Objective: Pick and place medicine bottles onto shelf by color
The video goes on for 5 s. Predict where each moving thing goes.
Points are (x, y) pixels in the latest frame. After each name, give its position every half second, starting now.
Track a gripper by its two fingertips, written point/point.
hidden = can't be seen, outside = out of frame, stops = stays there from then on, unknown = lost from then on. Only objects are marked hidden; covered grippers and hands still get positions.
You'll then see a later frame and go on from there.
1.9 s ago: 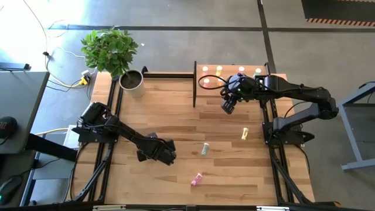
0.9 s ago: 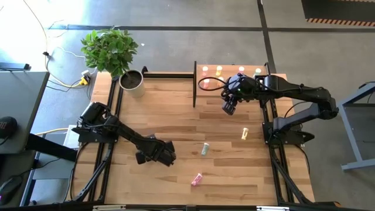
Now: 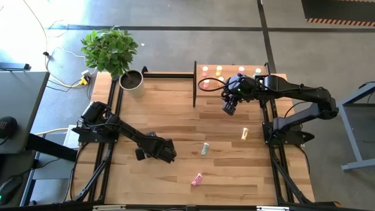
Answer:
coral red bottle with white cap: hidden hidden (176, 135) (189, 118) (193, 112) (197, 105) (197, 100) stops
robot's left gripper: (155, 151)/(159, 150) (159, 151)/(163, 151) (174, 139)/(177, 141) (188, 121)/(189, 124) (195, 116)/(196, 120) (198, 105)/(199, 109) (198, 101)/(199, 104) stops
robot's right gripper: (223, 98)/(225, 93) (221, 100)/(224, 95) (215, 104)/(218, 99) (206, 105)/(209, 100) (202, 100)/(205, 95) (201, 102)/(203, 94) (193, 103)/(195, 95) (195, 101)/(197, 94) stops

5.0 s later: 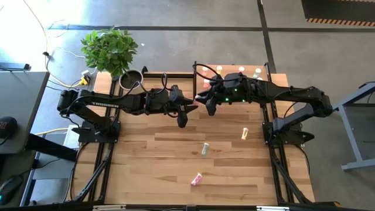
coral red bottle with white cap: (196, 101) (197, 100) (196, 100) (196, 100) (198, 99) (203, 94) (210, 88) (216, 81) (212, 86) (209, 89) (209, 87)
robot's right gripper: (196, 100)/(198, 96) (196, 100)/(198, 96) (196, 99)/(198, 96) (196, 99)/(198, 96) (197, 97)/(199, 95) (212, 85)/(215, 82) (231, 80)/(234, 77) (218, 81)/(221, 79) (210, 87)/(211, 83) (206, 90)/(208, 86) (207, 86)/(209, 82)

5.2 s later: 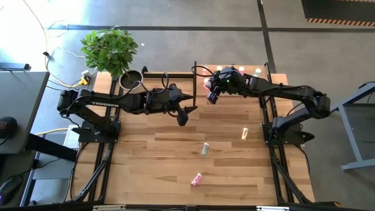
robot's left gripper: (193, 97)/(197, 107) (193, 96)/(197, 106) (193, 97)/(197, 106) (193, 97)/(197, 106) (193, 97)/(197, 106) (193, 97)/(197, 106) (193, 97)/(197, 106) (193, 97)/(197, 106) (192, 98)/(195, 108) (189, 104)/(192, 114) (188, 123)/(190, 133)
robot's right gripper: (206, 85)/(209, 82) (205, 86)/(207, 82) (204, 85)/(206, 82) (205, 87)/(208, 84) (204, 88)/(207, 85) (204, 89)/(206, 86) (204, 88)/(206, 85) (203, 88)/(208, 84) (206, 86)/(211, 82) (212, 102)/(216, 98) (223, 109)/(229, 106)

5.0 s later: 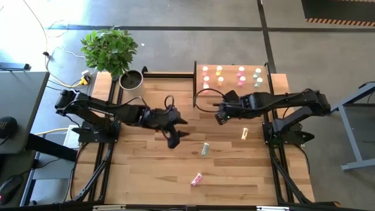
magenta bottle with white cap: (197, 179) (197, 179) (197, 179) (197, 179) (197, 179) (195, 179) (193, 179) (193, 178) (204, 168) (215, 158) (217, 139)
robot's left gripper: (188, 123)/(190, 133) (186, 145)/(188, 155) (190, 162)/(193, 172) (195, 171)/(198, 181) (195, 172)/(197, 182) (193, 173)/(196, 182) (192, 173)/(192, 180) (192, 174)/(192, 178) (203, 166)/(204, 170) (214, 157)/(213, 161) (216, 140)/(214, 144)

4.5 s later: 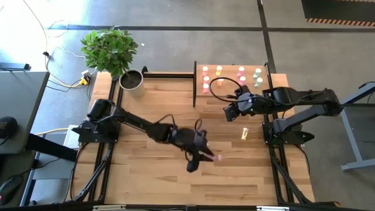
magenta bottle with white cap: (215, 158) (217, 139) (220, 119) (221, 105) (221, 98) (221, 95) (221, 95) (221, 95) (229, 93) (246, 86) (251, 86)
robot's left gripper: (214, 157)/(213, 161) (216, 140)/(214, 144) (218, 123)/(216, 126) (222, 101)/(222, 105) (223, 97)/(222, 101) (223, 97)/(222, 101) (223, 98)/(222, 101) (222, 98)/(222, 101) (222, 95)/(222, 102) stops
robot's right gripper: (224, 109)/(229, 106) (222, 102)/(227, 100) (228, 93)/(232, 90) (230, 85)/(233, 79) (225, 91)/(227, 85) (221, 94)/(223, 89) (221, 94)/(222, 92) (221, 94)/(222, 92) (223, 95)/(225, 92) (243, 85)/(246, 83) (251, 87)/(255, 86)

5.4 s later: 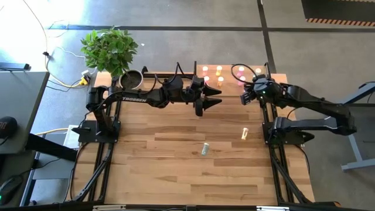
robot's left gripper: (222, 93)/(222, 101) (222, 93)/(222, 101) (222, 93)/(222, 101) (222, 93)/(222, 101) (222, 93)/(222, 101) (221, 95)/(221, 103) (214, 116)/(216, 125) (204, 133)/(206, 143) (200, 123)/(203, 133) (196, 113)/(198, 123) (193, 113)/(195, 123)
robot's right gripper: (245, 88)/(249, 86) (241, 90)/(244, 88) (240, 89)/(243, 87) (239, 89)/(243, 87) (239, 89)/(244, 86) (242, 86)/(247, 83) (242, 85)/(247, 83) (237, 95)/(242, 94) (243, 116)/(248, 115) (246, 125)/(252, 124) (245, 133)/(251, 133)

